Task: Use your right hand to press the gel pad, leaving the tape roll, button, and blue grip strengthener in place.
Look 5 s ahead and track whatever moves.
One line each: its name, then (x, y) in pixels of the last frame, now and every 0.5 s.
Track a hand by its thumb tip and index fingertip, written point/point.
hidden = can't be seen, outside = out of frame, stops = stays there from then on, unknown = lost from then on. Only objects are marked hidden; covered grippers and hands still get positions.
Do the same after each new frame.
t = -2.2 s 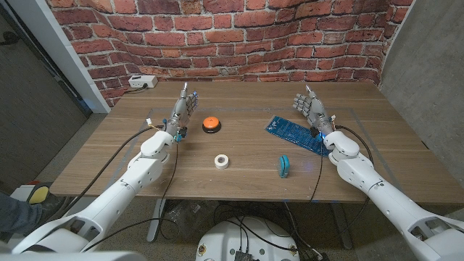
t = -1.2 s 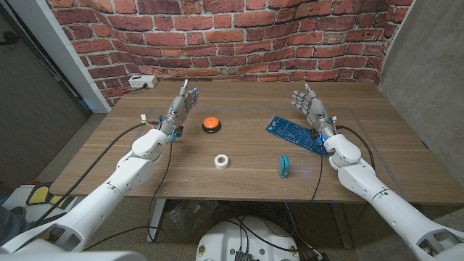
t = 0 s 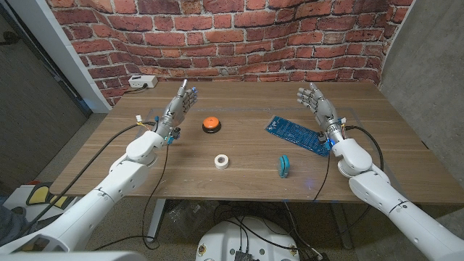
right robot hand: (312, 83)/(299, 89) (312, 86)/(302, 90) (312, 89)/(303, 91) (307, 93)/(302, 92) (301, 95)/(301, 93) (297, 100)/(300, 94) (294, 102)/(299, 95) (292, 105)/(298, 96) (290, 110)/(296, 102) (288, 117)/(295, 107) (286, 123)/(295, 112)

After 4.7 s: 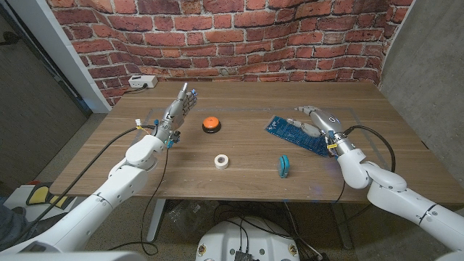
right robot hand: (287, 120)/(294, 109) (286, 125)/(295, 115) (285, 130)/(293, 120) (283, 132)/(291, 122) (282, 135)/(289, 125) (282, 137)/(289, 127) stops

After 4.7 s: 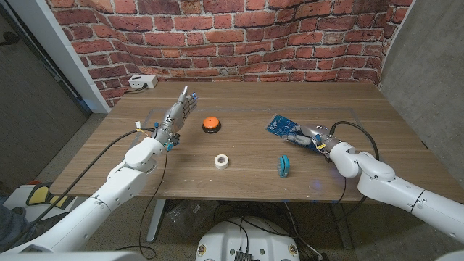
right robot hand: (282, 136)/(290, 130) (282, 136)/(290, 131) (283, 136)/(291, 131) (284, 136)/(291, 131) (284, 136)/(291, 131) (284, 136)/(292, 131) (285, 132)/(293, 126) (287, 128)/(294, 120) (288, 124)/(294, 116) (289, 119)/(296, 111) (291, 112)/(296, 107)

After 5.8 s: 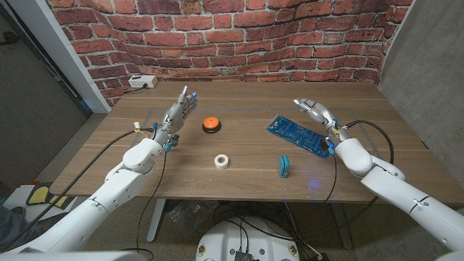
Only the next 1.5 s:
right robot hand: (294, 101)/(297, 100) (301, 95)/(298, 97) (307, 91)/(299, 95) (311, 89)/(299, 95)

